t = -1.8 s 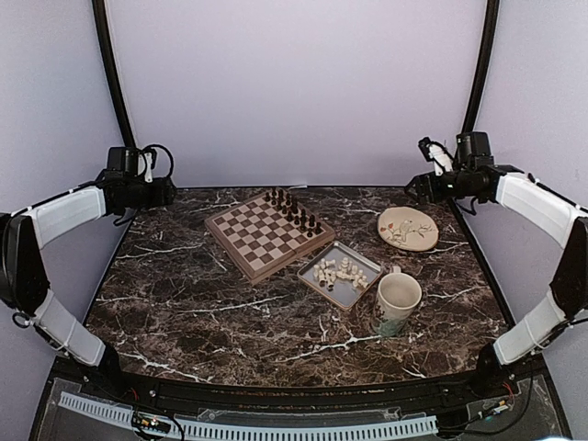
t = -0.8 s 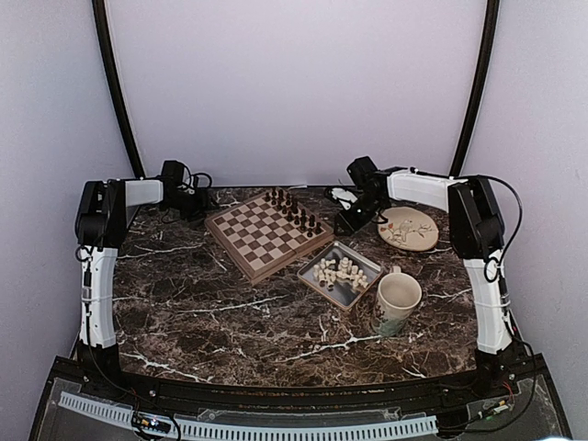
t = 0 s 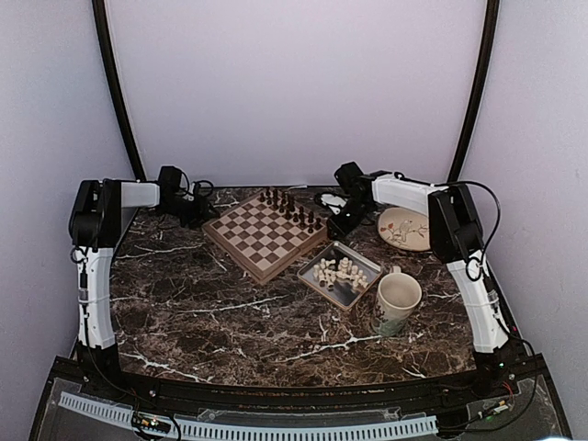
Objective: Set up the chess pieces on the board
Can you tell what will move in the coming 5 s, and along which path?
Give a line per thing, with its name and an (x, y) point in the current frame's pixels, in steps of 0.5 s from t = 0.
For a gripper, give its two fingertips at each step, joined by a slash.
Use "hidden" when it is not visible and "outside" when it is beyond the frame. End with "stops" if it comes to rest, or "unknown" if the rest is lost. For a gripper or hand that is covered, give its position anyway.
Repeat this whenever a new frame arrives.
wooden chessboard with dark pieces: (266, 235) (255, 239) (247, 239) (243, 239) (242, 239) (244, 244) (245, 246) (245, 246) (241, 252) (231, 272) (237, 283)
robot's left gripper: (211, 222)/(220, 216) (199, 241)/(210, 235) (192, 253)/(203, 247) (189, 222)/(205, 213) (200, 234)/(213, 228) (195, 256)/(207, 250) (190, 252)/(204, 245) (196, 251)/(207, 245) (190, 260)/(196, 257) (175, 285)/(182, 282) (175, 297)/(182, 294)
robot's right gripper: (329, 238)/(338, 231) (311, 242)/(319, 234) (297, 250)/(304, 242) (294, 251)/(302, 240) (288, 250)/(296, 239) (275, 260)/(281, 249) (286, 249)/(296, 239) (291, 247)/(300, 244) (286, 250)/(292, 248) (276, 273)/(281, 270) (262, 307)/(266, 301)

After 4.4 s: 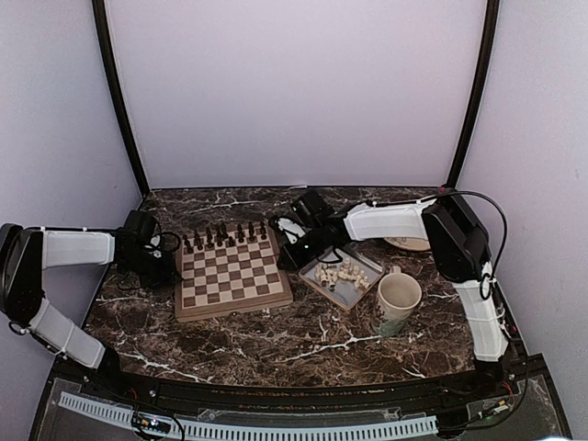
wooden chessboard with dark pieces: (231, 270) (236, 281) (239, 286) stops
robot's left gripper: (176, 283)/(183, 280) (171, 295)/(178, 292) (178, 301)/(186, 297) (193, 231)/(205, 229) (268, 223)/(277, 228) (307, 244)/(316, 249) (302, 245)/(311, 250) (294, 242)/(305, 249) (304, 249)/(315, 258) (316, 259)/(324, 267) (318, 265)/(323, 269)
robot's right gripper: (277, 269)/(282, 266) (270, 297)/(275, 291) (263, 318)/(266, 310) (318, 228)/(327, 218) (374, 231)/(382, 225) (384, 240)/(389, 235) (395, 237)/(401, 230) (395, 246)/(400, 238) (390, 231)/(396, 225) (379, 232)/(386, 227) (379, 236)/(385, 231)

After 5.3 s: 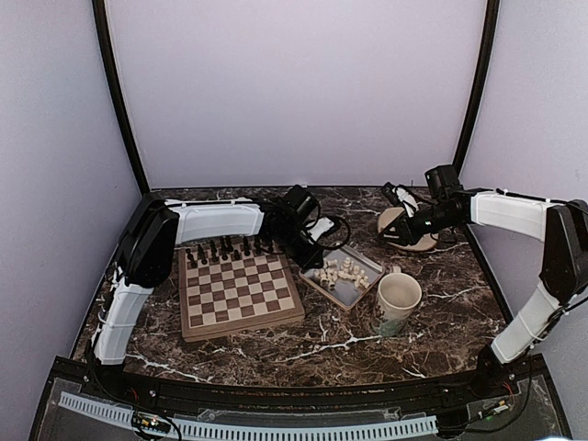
short white chess piece: (318, 273) (318, 273) (307, 271) (250, 284) (220, 302) (195, 319) stops
robot's left gripper: (318, 264)/(321, 267) (318, 267)/(321, 269) (312, 264)/(315, 266) (250, 273)/(254, 276) (208, 299)/(214, 301) (191, 312)/(197, 313) (191, 308)/(196, 309) (187, 312)/(198, 314) stops

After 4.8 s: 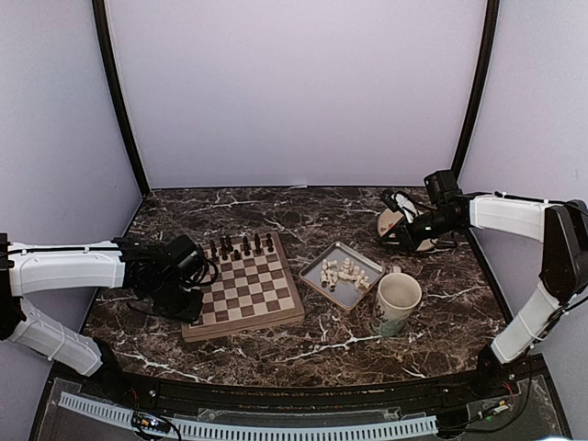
tall white chess piece: (346, 265) (346, 265) (346, 265) (346, 265) (346, 265) (346, 265) (346, 265) (346, 266) (343, 267) (342, 262) (335, 232)
robot's left gripper: (190, 316)/(197, 317) (177, 290)/(212, 297) (233, 211)/(268, 223) (287, 228)/(302, 230) (294, 243)/(306, 244) (298, 250)/(310, 250) (302, 254)/(314, 254) (303, 255)/(315, 255) (313, 263)/(323, 262) (316, 274)/(326, 273) (298, 239)/(310, 240)
robot's right gripper: (379, 243)/(384, 238) (380, 242)/(384, 237) (367, 218)/(371, 211) (352, 261)/(355, 254) (346, 263)/(349, 257) (345, 264)/(348, 259) (344, 264)/(348, 259) (345, 268)/(349, 263) (343, 266)/(345, 263) (342, 262)/(344, 259) (346, 224)/(348, 221)

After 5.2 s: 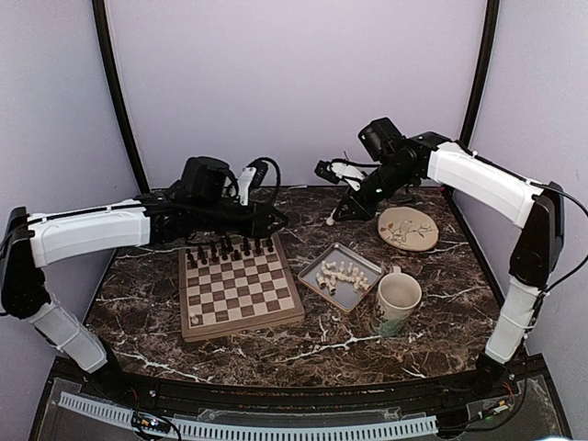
tall white chess piece: (332, 218) (267, 268) (248, 305) stops
robot's left gripper: (273, 219)/(286, 221) (184, 204)/(203, 204) (166, 217)/(184, 216) (166, 221)/(184, 221) (166, 222)/(184, 222) (168, 223)/(185, 223) (172, 225)/(189, 226) (223, 227)/(235, 230) (280, 246)/(290, 251) (306, 272)/(315, 277) (313, 278)/(322, 283)
robot's right gripper: (335, 218)/(337, 215) (270, 269)/(271, 264) (251, 307)/(252, 302) (250, 309)/(251, 304) (248, 309)/(249, 304) (248, 310)/(250, 301) (253, 313)/(255, 302) (317, 259)/(321, 251) (358, 261)/(362, 255) (353, 270)/(356, 265) (351, 269)/(353, 267)

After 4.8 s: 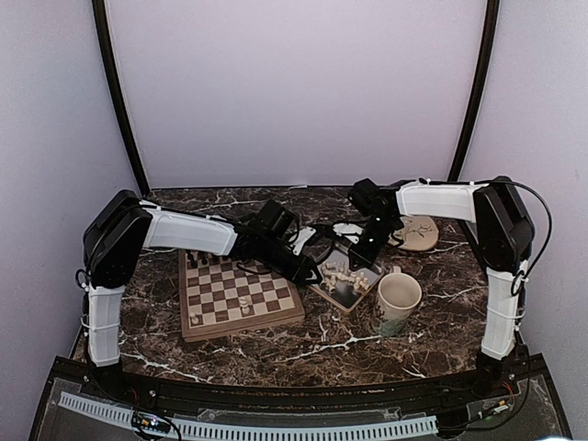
small white chess piece: (353, 272) (350, 270) (344, 244) (308, 240) (268, 277) (266, 297) (270, 301) stops
robot's left gripper: (311, 276)/(320, 281) (315, 277)/(324, 281) (303, 248)/(312, 253) (215, 213)/(227, 215) (192, 208)/(204, 208) (190, 206)/(203, 206) (191, 207)/(203, 207) (192, 208)/(204, 207) stops
robot's right gripper: (352, 268)/(354, 266) (350, 264)/(351, 263) (348, 242)/(350, 240) (308, 226)/(309, 223) (265, 279)/(266, 276) (266, 295)/(266, 292) (269, 299)/(269, 296) (272, 302)/(272, 299) (271, 301)/(272, 298) (271, 302)/(271, 297) (268, 304)/(270, 292)

